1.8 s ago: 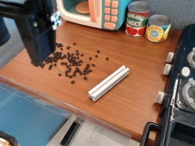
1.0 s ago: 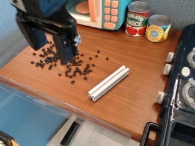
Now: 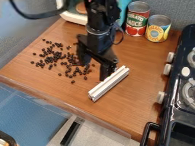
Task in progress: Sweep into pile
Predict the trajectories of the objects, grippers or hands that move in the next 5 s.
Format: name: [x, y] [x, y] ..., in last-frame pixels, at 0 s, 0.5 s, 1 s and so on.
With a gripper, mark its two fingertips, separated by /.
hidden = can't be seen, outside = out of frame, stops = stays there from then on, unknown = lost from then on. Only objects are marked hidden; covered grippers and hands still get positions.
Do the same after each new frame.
silver aluminum bar: [109, 84] [109, 84] [109, 84] [109, 84] [109, 83] [107, 81] [94, 70] [72, 57] [50, 43] [31, 34] [23, 39]
black robot gripper: [83, 66]/[103, 81] [90, 70]/[109, 84] [96, 74]/[114, 87] [100, 78]/[117, 91] [102, 79]/[116, 91] [102, 79]/[111, 85] [89, 68]/[98, 74] [66, 54]/[76, 60] [44, 41]/[54, 46] [25, 33]/[34, 37] [17, 40]/[27, 44]

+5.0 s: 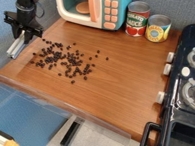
silver aluminum bar: [23, 39] [28, 41] [31, 42] [32, 43] [32, 44] [33, 45] [34, 48] [36, 50] [37, 53] [42, 56] [48, 58]
dark coffee beans: [65, 60] [65, 60] [65, 60] [65, 60] [65, 60] [65, 60] [65, 60] [65, 60] [66, 60] [67, 61] [69, 62]
black robot gripper: [17, 40]/[27, 44] [22, 40]/[31, 45] [25, 41]/[34, 46] [25, 42]/[34, 47] [26, 43]/[34, 48] [27, 44]/[35, 49] [28, 47]/[37, 52] [30, 49]/[39, 54] [32, 52]/[41, 57] [37, 54]/[46, 59] [42, 56]/[52, 61]

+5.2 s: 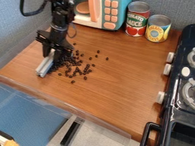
silver aluminum bar: [51, 59] [66, 63] [68, 59] [67, 51] [65, 44] [49, 33] [40, 33] [39, 36] [41, 40] [45, 41] [49, 43]
dark coffee beans: [70, 62] [78, 66] [84, 68] [89, 69] [94, 71] stops
black robot gripper: [46, 57]/[55, 62] [60, 62]/[70, 67] [62, 58]/[72, 62] [61, 52]/[72, 55] [60, 46]/[71, 48] [43, 33]/[53, 38] [35, 33]/[44, 38] [34, 35]/[42, 40] [35, 37]/[44, 43] [40, 40]/[48, 45] [44, 41]/[52, 47]

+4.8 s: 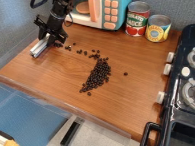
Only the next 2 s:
silver aluminum bar: [46, 42] [54, 45] [63, 47] [73, 49] [79, 50]
black robot gripper: [41, 40]/[49, 46] [49, 42]/[57, 49] [59, 44]/[67, 51] [69, 46]/[76, 54] [75, 48]/[82, 55]

